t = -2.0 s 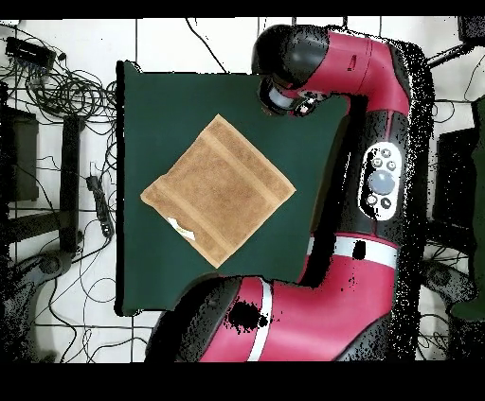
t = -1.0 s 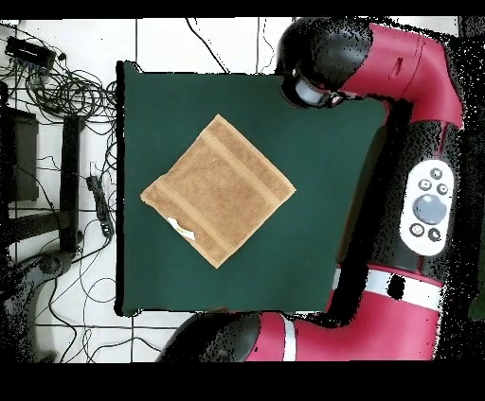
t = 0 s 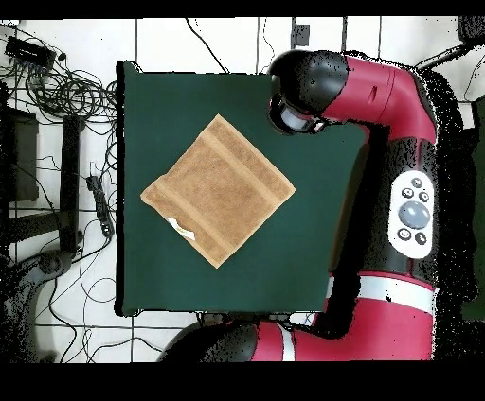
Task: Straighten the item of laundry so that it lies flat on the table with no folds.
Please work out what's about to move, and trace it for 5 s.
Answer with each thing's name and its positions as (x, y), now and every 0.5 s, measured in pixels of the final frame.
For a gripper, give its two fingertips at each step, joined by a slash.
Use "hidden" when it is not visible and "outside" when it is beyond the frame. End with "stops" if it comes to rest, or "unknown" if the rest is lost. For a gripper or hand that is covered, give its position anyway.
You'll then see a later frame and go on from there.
gripper: (294, 113)/(309, 124) (291, 115)/(306, 125) (284, 116)/(299, 126) (263, 118)/(278, 127) (262, 122)/(277, 131) (280, 124)/(295, 133) (292, 128)/(306, 138) (285, 146)/(299, 156) (280, 148)/(293, 158) (279, 147)/(292, 157) (278, 155)/(290, 164)

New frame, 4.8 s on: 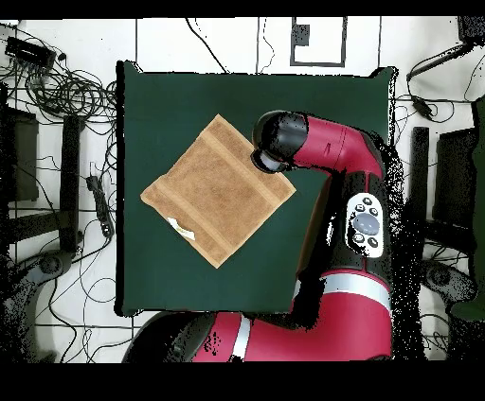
gripper: (278, 152)/(290, 162) (278, 159)/(290, 169) (278, 152)/(289, 162) (277, 156)/(286, 167) (278, 162)/(287, 173) (291, 173)/(300, 185) (309, 164)/(319, 176) (311, 175)/(322, 185) (299, 187)/(311, 195) (284, 187)/(297, 193) (274, 188)/(287, 194)

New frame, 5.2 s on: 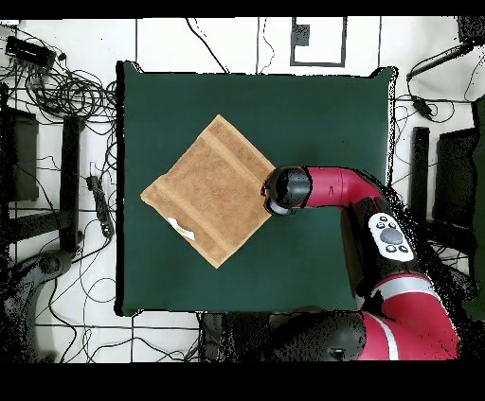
tan square towel: (218, 192) (218, 192) (219, 192) (221, 192) (221, 192) (221, 192) (221, 192) (221, 192) (223, 192) (229, 192) (255, 194)
gripper: (273, 193)/(287, 198) (274, 192)/(287, 198) (274, 192)/(286, 197) (279, 193)/(279, 193) (279, 193)/(279, 193) (280, 192)/(280, 192) (280, 192)/(280, 193) (280, 193)/(280, 193) (281, 192)/(281, 192) (285, 193)/(285, 193) (313, 198)/(313, 198)

